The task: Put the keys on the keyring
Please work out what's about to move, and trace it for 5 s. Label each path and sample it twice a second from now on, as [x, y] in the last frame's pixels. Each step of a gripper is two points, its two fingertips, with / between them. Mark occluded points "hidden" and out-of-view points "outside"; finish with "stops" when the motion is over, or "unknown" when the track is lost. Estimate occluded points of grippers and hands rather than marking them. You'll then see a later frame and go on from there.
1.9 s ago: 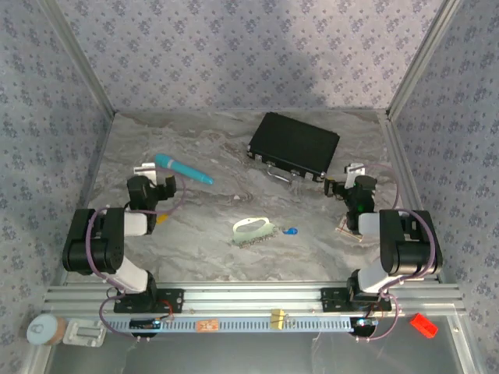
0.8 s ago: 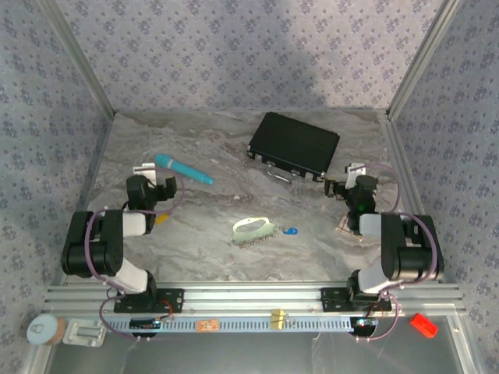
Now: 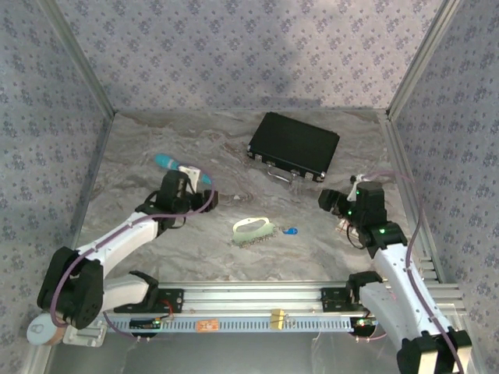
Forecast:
metal keyring holder with rings: [253, 232] [253, 232] [253, 232] [253, 232] [253, 232] [248, 233] [243, 233] stops
key with blue tag: [289, 231] [289, 231] [289, 231] [289, 231] [289, 231] [271, 235] [252, 239] [252, 241] [251, 242] stops
robot's left gripper: [197, 192]/[215, 194] [212, 242]/[224, 243] [224, 246]/[230, 246] [231, 243]/[234, 243] [232, 243]/[232, 243] [238, 217]/[238, 217] [241, 220]/[241, 220] [241, 223]/[241, 223] [241, 223]/[241, 223] [241, 223]/[241, 223] [237, 215]/[239, 224]
robot's right gripper: [323, 194]/[343, 201] [307, 210]/[328, 215] [307, 209]/[327, 214] [306, 210]/[326, 214] [306, 210]/[326, 214] [297, 193]/[318, 190] [269, 215]/[276, 195] [252, 231]/[252, 219] [245, 228]/[245, 221] stops

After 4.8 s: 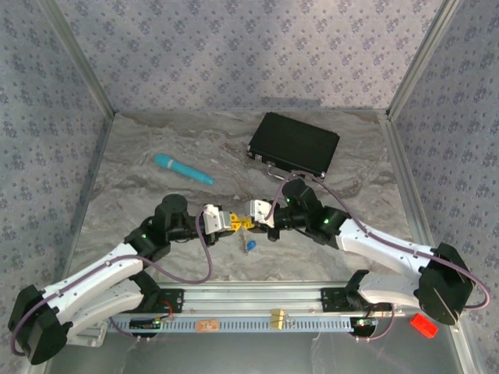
robot's right gripper: [242, 224]/[242, 224] [249, 221]/[249, 220] [249, 222]/[249, 221] [247, 221]/[247, 221] [256, 222]/[257, 212] [248, 222]/[249, 213] [246, 218]/[246, 218] [250, 218]/[250, 218] [250, 224]/[250, 224] [257, 224]/[257, 217] [251, 224]/[251, 219]

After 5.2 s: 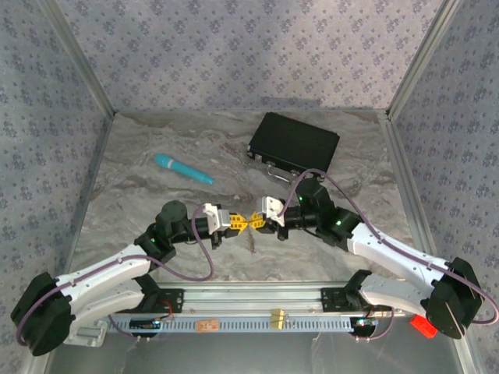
metal keyring holder with rings: [249, 235] [248, 235] [248, 236] [249, 237] [244, 233] [235, 228] [208, 210] [167, 192] hidden hidden hidden
key with blue tag: [253, 246] [254, 246] [255, 247] [255, 248] [252, 247] [246, 245] [210, 227] [174, 214] [140, 217] hidden hidden
robot's left gripper: [247, 223]/[247, 223] [247, 223]/[247, 225] [247, 225]/[247, 225] [247, 225]/[247, 226] [247, 226]/[247, 226] [235, 219]/[235, 219] [202, 199]/[202, 199] [151, 175]/[151, 175] [107, 179]/[107, 179] [93, 187]/[93, 187] [94, 191]/[94, 191]
robot's right gripper: [250, 224]/[250, 222] [248, 225]/[248, 225] [249, 226]/[249, 224] [249, 226]/[249, 226] [249, 228]/[249, 224] [265, 205]/[272, 191] [271, 169]/[284, 163] [232, 177]/[244, 170] [196, 212]/[196, 199] [174, 213]/[171, 202] [170, 219]/[168, 210]

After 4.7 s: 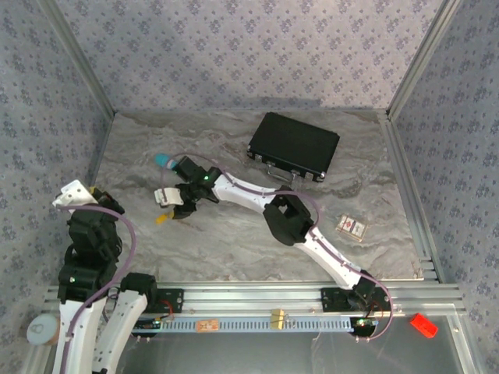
metal keyring holder with rings: hidden hidden [117, 209] [154, 200] [202, 209] [239, 229] [242, 234] stops
key with blue tag: hidden hidden [136, 228] [170, 217] [208, 220] [236, 234] stops
key with yellow tag: [163, 217] [163, 218] [164, 218] [209, 229] [246, 235] [263, 235] [263, 237] [272, 240] [269, 233] [268, 231] [267, 230]
robot's left gripper: [91, 190]/[91, 190] [96, 193]/[96, 193] [97, 193]/[97, 193] [140, 185]/[140, 185] [207, 198]/[207, 198] [239, 219]/[239, 219] [246, 223]/[246, 223] [244, 219]/[244, 219] stops
robot's right gripper: [172, 216]/[169, 206] [169, 218]/[168, 211] [170, 214]/[170, 214] [209, 221]/[209, 221] [258, 238]/[258, 238] [263, 235]/[263, 234] [261, 235]/[261, 234] [275, 237]/[275, 237] [273, 225]/[273, 225] [267, 220]/[267, 220] [264, 218]/[268, 217]

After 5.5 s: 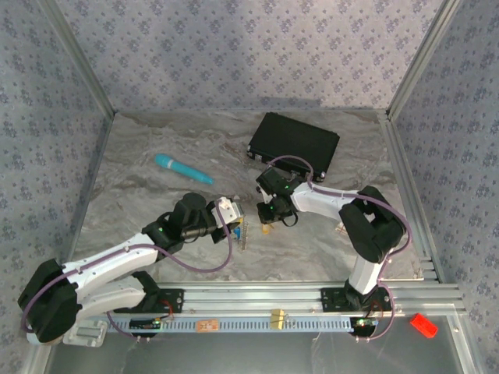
robot's right gripper: [264, 218]/[267, 218] [261, 216]/[265, 214] [262, 216]/[266, 215] [263, 217]/[268, 216] [264, 219]/[268, 218] [265, 219]/[267, 219] [265, 220]/[267, 219] [265, 220]/[266, 219] [266, 220]/[266, 219] [267, 210]/[267, 210] [259, 225]/[259, 225]

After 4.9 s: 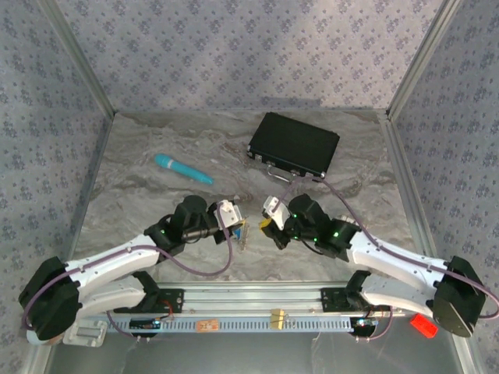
key with yellow tag: [261, 227] [257, 226] [253, 225] [251, 224] [252, 221] [251, 220] [252, 215] [257, 217] [257, 221] [255, 222] [251, 224]
robot's right gripper: [261, 225]/[261, 225] [256, 224]/[256, 224] [254, 227]/[255, 227] [253, 225]/[253, 225] [254, 220]/[254, 220] [252, 220]/[252, 220] [255, 211]/[255, 211] [257, 214]/[257, 213] [261, 216]/[261, 216] [260, 218]/[260, 217] [257, 217]/[257, 217]

